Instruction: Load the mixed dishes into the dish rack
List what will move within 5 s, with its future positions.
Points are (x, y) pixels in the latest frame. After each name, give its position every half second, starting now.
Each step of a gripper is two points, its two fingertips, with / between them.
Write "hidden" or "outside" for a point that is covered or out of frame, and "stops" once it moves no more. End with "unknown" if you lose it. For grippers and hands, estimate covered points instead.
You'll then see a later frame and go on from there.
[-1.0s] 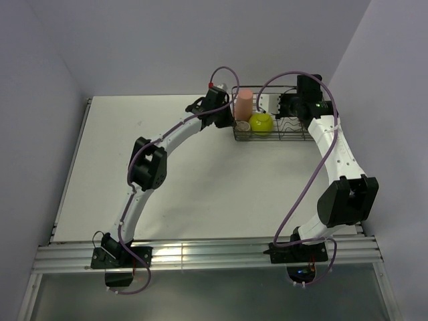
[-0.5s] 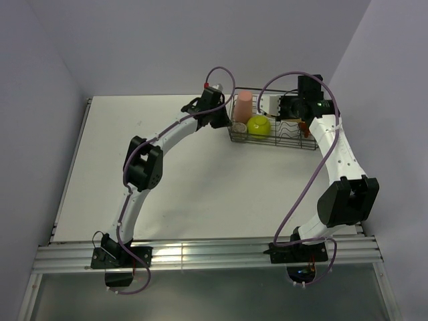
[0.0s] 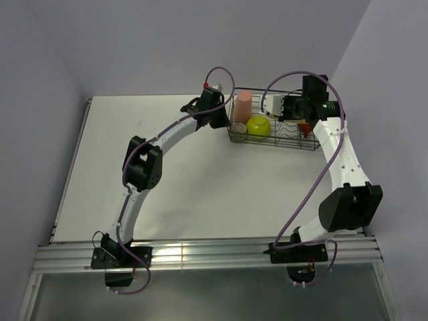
cream and yellow plate: (290, 116) (290, 120) (290, 121) (292, 124) stops
robot's left gripper: (229, 125)/(229, 125) (229, 125)/(229, 125) (229, 125)/(229, 125) (229, 125)/(229, 125) (228, 125)/(228, 125) (220, 129)/(230, 126) (213, 132)/(231, 128) (202, 121)/(222, 116) (178, 144)/(196, 140) (175, 179)/(185, 179) (182, 194)/(186, 190)
robot's right gripper: (286, 107)/(286, 105) (287, 112)/(287, 109) (285, 111)/(286, 108) (288, 114)/(288, 111) (285, 116)/(286, 113) (284, 112)/(287, 100) (273, 107)/(279, 83) (252, 94)/(266, 71) (239, 131)/(260, 127) (241, 167)/(255, 167) (261, 166)/(271, 173)

